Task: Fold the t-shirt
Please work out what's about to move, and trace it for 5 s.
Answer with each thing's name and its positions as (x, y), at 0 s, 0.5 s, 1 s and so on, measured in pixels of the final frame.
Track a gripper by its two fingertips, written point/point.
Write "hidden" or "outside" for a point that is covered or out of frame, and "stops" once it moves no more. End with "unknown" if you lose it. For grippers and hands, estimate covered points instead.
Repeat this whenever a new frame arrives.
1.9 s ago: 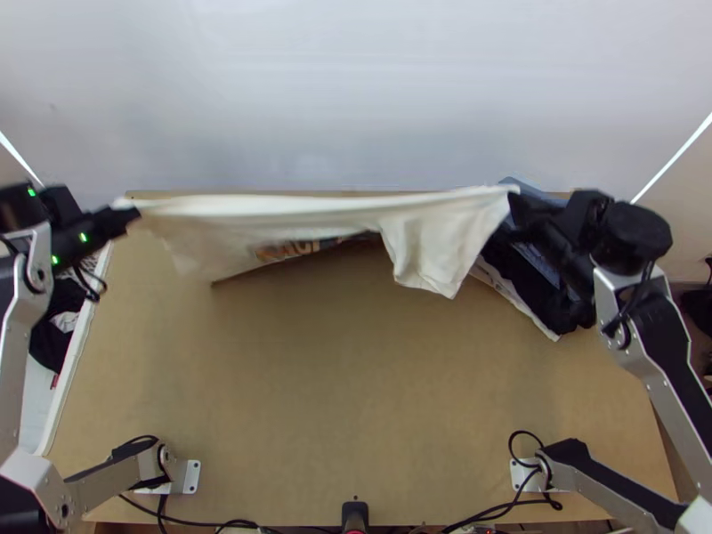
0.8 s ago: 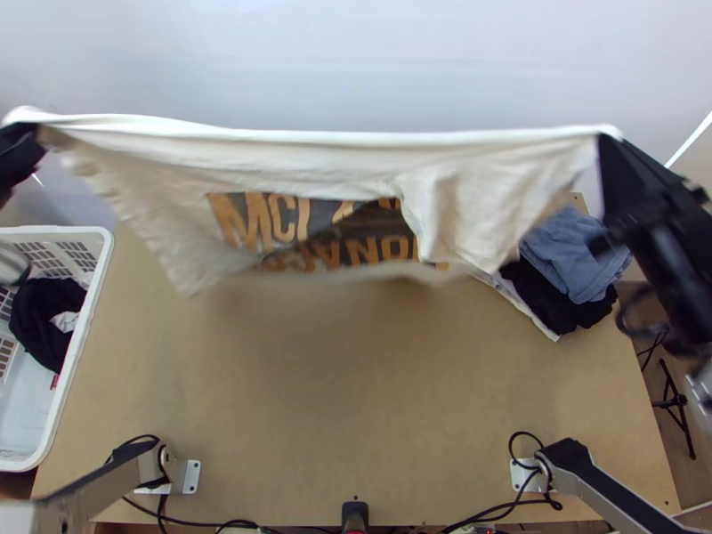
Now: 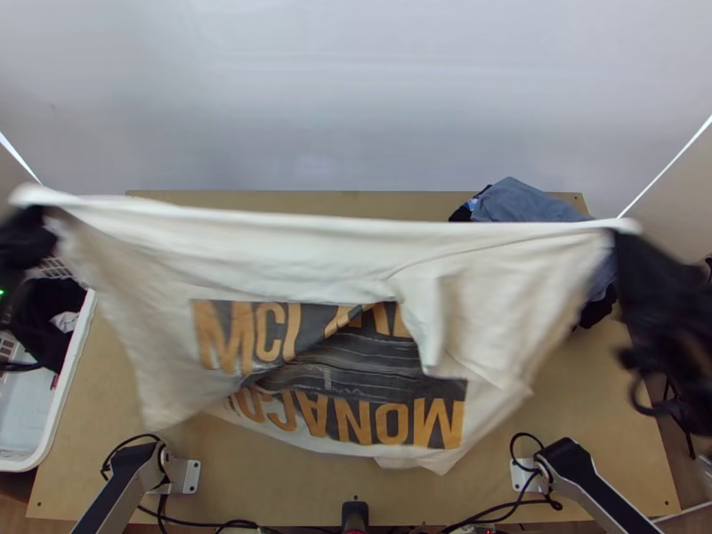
cream printed t-shirt: (332, 318) (321, 330) (331, 250) (362, 154) (350, 284) (332, 356) (328, 348) (322, 330) (319, 320) stops
robot's left gripper: (48, 195)/(48, 195) (158, 234)/(158, 234) (154, 151)/(154, 151) (30, 95)/(30, 95) outside (116, 267)/(116, 267) (176, 241)/(176, 241) (193, 207)/(193, 207) (200, 220)/(200, 220) (197, 231)/(197, 231) (193, 239)/(193, 239)
robot's right gripper: (607, 217)/(608, 216) (451, 236)/(452, 236) (472, 144)/(472, 144) (663, 97)/(664, 97) outside (521, 218)/(522, 218) (454, 233)/(454, 233) (439, 206)/(440, 206) (439, 203)/(440, 203) (438, 207)/(439, 207) (438, 226)/(439, 226)

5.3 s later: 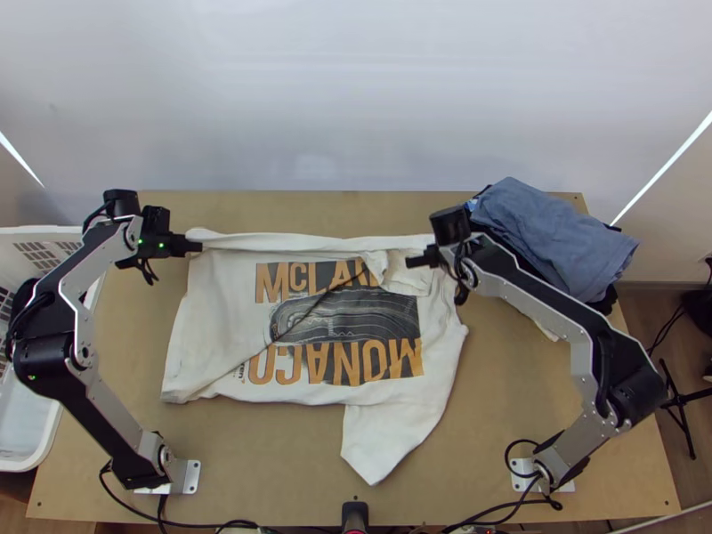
robot's left gripper: (190, 247)/(190, 247) (189, 269)/(189, 269) (185, 289)/(199, 290) (156, 275)/(188, 274) (155, 272)/(187, 269) (157, 270)/(190, 266) (161, 270)/(193, 266) (163, 273)/(196, 269) (158, 274)/(191, 272) (143, 337)/(176, 346) (143, 383)/(170, 405)
robot's right gripper: (437, 248)/(438, 248) (441, 282)/(441, 281) (444, 290)/(451, 289) (444, 302)/(474, 302) (456, 387)/(492, 386) (451, 412)/(489, 417) (421, 420)/(455, 424) (424, 423)/(444, 425) (437, 413)/(437, 413) (440, 408)/(440, 408) (443, 405)/(443, 405)

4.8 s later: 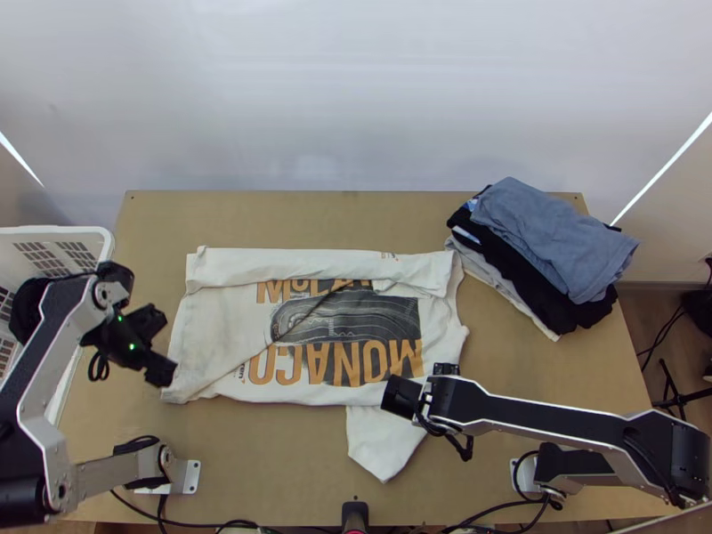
cream printed t-shirt: (319, 335) (319, 335) (320, 334) (320, 327) (318, 310) (318, 296) (318, 290) stops
robot's left gripper: (139, 370)/(170, 387) (157, 384)/(177, 403) (173, 388)/(173, 388) (177, 354)/(177, 354) (178, 312)/(178, 312) (184, 265)/(184, 265) (184, 249)/(184, 249) (180, 252)/(180, 252) (177, 252)/(177, 252) (155, 237)/(186, 236) (151, 266)/(174, 262)
robot's right gripper: (442, 406)/(442, 406) (442, 404)/(442, 404) (443, 392)/(443, 392) (431, 354)/(431, 354) (439, 302)/(439, 302) (439, 266)/(439, 266) (431, 246)/(431, 246) (429, 234)/(429, 234) (431, 229)/(431, 229) (422, 214)/(457, 217) (434, 221)/(475, 225)

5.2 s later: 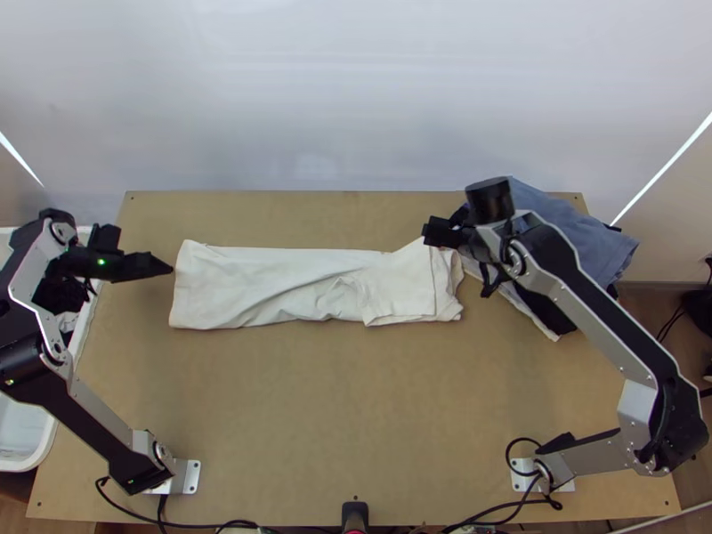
cream printed t-shirt: (317, 285) (317, 285) (320, 285) (304, 283) (256, 277) (264, 274) (295, 278) (306, 281) (312, 281) stops
robot's left gripper: (155, 275)/(175, 271) (164, 288)/(182, 285) (202, 293)/(217, 290) (204, 287)/(206, 287) (128, 269)/(129, 268) (225, 256)/(226, 256) (310, 272)/(312, 273) (353, 224)/(384, 232) (286, 203)/(319, 205) (258, 193)/(291, 192) (244, 190)/(277, 187)
robot's right gripper: (427, 230)/(464, 239) (435, 221)/(469, 237) (444, 213)/(477, 231) (460, 209)/(492, 229) (470, 210)/(502, 230) (487, 201)/(519, 222) (506, 197)/(537, 220) (471, 221)/(505, 240) (380, 266)/(413, 274) (353, 276)/(388, 279) (347, 274)/(378, 280)

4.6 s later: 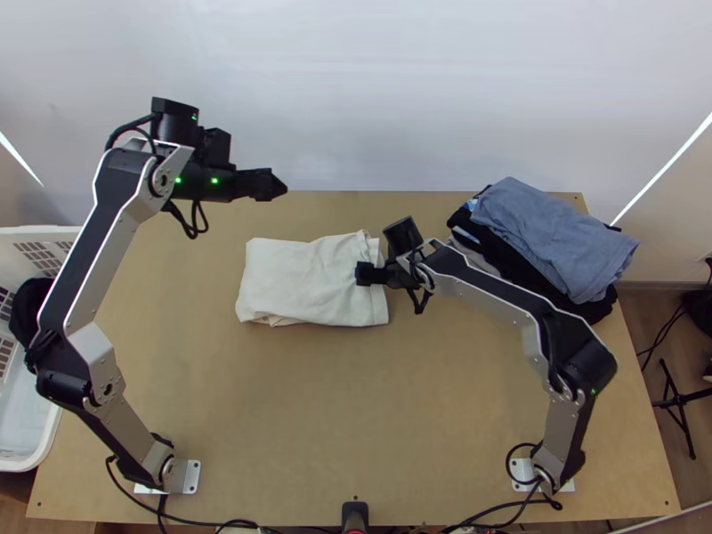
cream printed t-shirt: (313, 281) (314, 280) (302, 265) (333, 223) (430, 190) (527, 158) (548, 177) (556, 206) (565, 226) stops
robot's left gripper: (255, 192)/(288, 191) (241, 190)/(275, 187) (215, 185)/(249, 180) (211, 184)/(243, 178) (214, 183)/(246, 178) (215, 176)/(247, 171) (223, 171)/(255, 165) (224, 167)/(256, 161) (225, 166)/(257, 159) (222, 165)/(254, 158) (214, 164)/(247, 157)
robot's right gripper: (357, 276)/(391, 279) (337, 276)/(367, 283) (302, 286)/(311, 288) (325, 211)/(328, 213) (453, 134)/(455, 137) (548, 128)/(549, 132) (553, 157)/(555, 160) (578, 214)/(581, 217) (629, 235)/(661, 259) (639, 181)/(697, 191) (590, 226)/(635, 236)

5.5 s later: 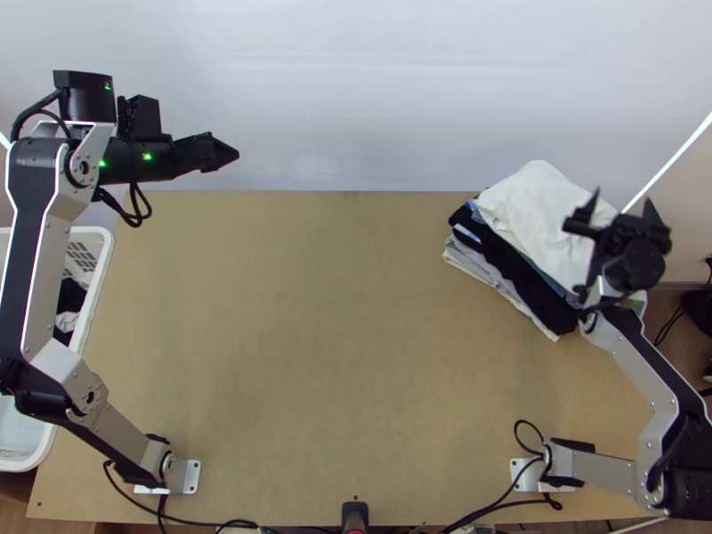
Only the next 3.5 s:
robot's left gripper: (208, 163)/(241, 156) (201, 164)/(235, 156) (189, 161)/(223, 152) (186, 160)/(219, 151) (175, 157)/(210, 147) (43, 136)/(98, 124) outside/(40, 237) (79, 319)/(131, 308)
robot's right gripper: (592, 185)/(644, 195) (519, 176)/(565, 178) (542, 164)/(589, 172) (597, 199)/(639, 218) (615, 182)/(662, 203) (676, 141)/outside (617, 331)/(707, 320) (512, 317)/(561, 303)

